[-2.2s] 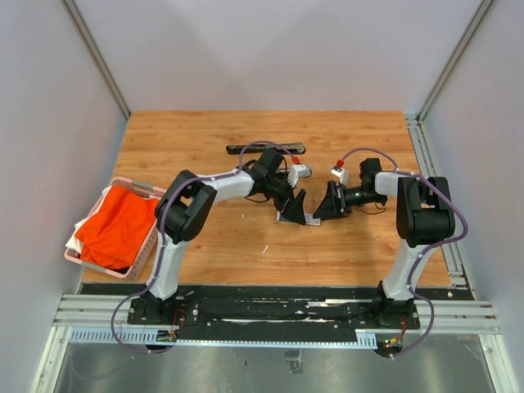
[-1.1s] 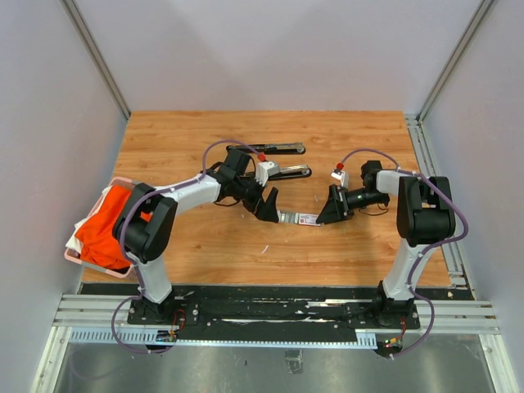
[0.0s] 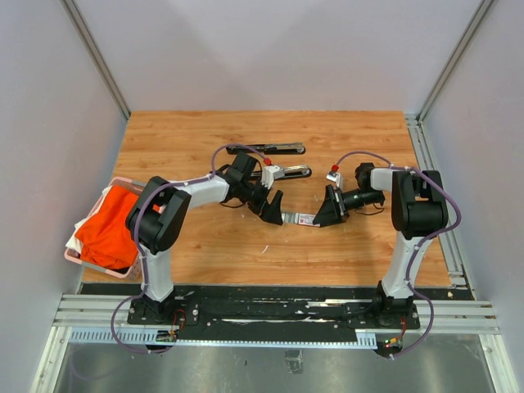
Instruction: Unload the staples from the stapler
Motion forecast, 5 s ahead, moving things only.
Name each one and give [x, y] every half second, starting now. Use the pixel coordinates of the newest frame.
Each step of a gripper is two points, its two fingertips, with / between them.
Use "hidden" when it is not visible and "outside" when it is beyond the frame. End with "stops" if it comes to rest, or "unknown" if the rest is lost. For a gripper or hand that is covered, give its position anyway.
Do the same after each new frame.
robot's left gripper: [271, 212]/[283, 223] [271, 212]/[283, 223] [272, 212]/[284, 222] [272, 212]/[284, 221] [274, 212]/[285, 221] [274, 214]/[285, 223] [275, 215]/[286, 224] [276, 216]/[288, 225] [277, 217]/[289, 225] [274, 215]/[286, 223] [261, 205]/[271, 222]
robot's right gripper: [313, 223]/[320, 226] [314, 224]/[321, 225] [327, 221]/[335, 208] [332, 210]/[334, 203] [327, 220]/[328, 214] [323, 225]/[323, 218] [321, 224]/[322, 218] [319, 224]/[320, 217] [319, 224]/[320, 217] [320, 226]/[321, 216] [326, 230]/[327, 210]

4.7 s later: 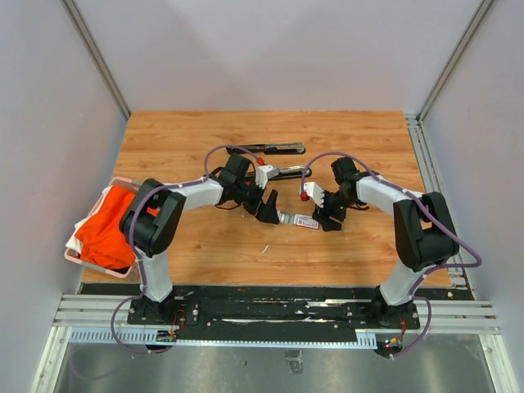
robot's left gripper: [266, 211]/[279, 222] [264, 191]/[269, 214] [278, 203]/[277, 226] [283, 206]/[282, 226] [286, 208]/[283, 225] [286, 213]/[284, 225] stops
robot's right gripper: [324, 230]/[326, 213] [320, 223]/[321, 202] [318, 217]/[321, 196] [320, 215]/[325, 199] [315, 214]/[320, 203] [310, 210]/[316, 204] [305, 214]/[311, 209] [304, 216]/[309, 211] [316, 210]/[323, 205] [317, 220]/[324, 216] [315, 226]/[320, 223]

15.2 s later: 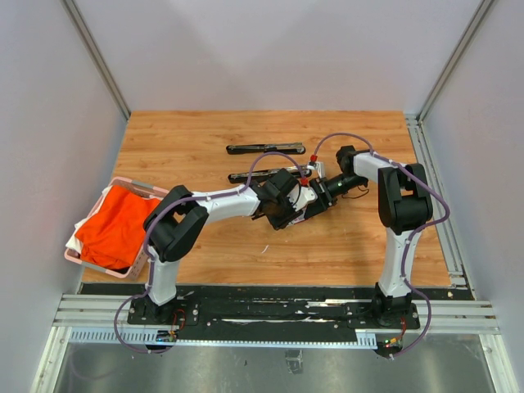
robot's left gripper: [280, 219]/[285, 227] [276, 214]/[283, 226] [270, 203]/[283, 224] [262, 217]/[277, 225] [269, 219]/[283, 223] stops

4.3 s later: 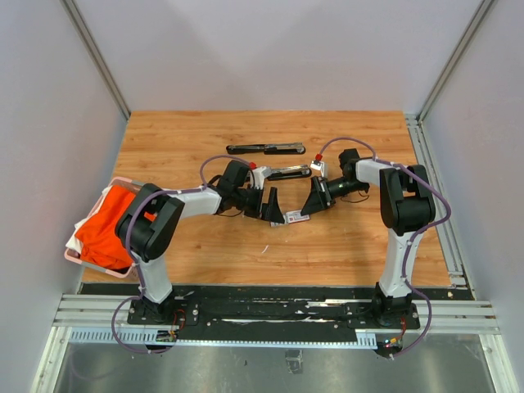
robot's left gripper: [268, 218]/[284, 221] [268, 219]/[284, 223] [266, 224]/[281, 229] [271, 226]/[285, 229] [273, 227]/[288, 228] [269, 218]/[285, 223] [268, 214]/[285, 219] [271, 211]/[288, 216] [271, 211]/[287, 215] [270, 208]/[287, 211] [272, 208]/[287, 210]
robot's right gripper: [301, 214]/[307, 213] [301, 214]/[307, 214] [301, 214]/[307, 214] [301, 215]/[306, 214] [299, 215]/[305, 215] [300, 215]/[308, 214] [301, 213]/[310, 212] [299, 209]/[307, 208] [306, 214]/[314, 206] [314, 230]/[318, 210] [305, 224]/[308, 204]

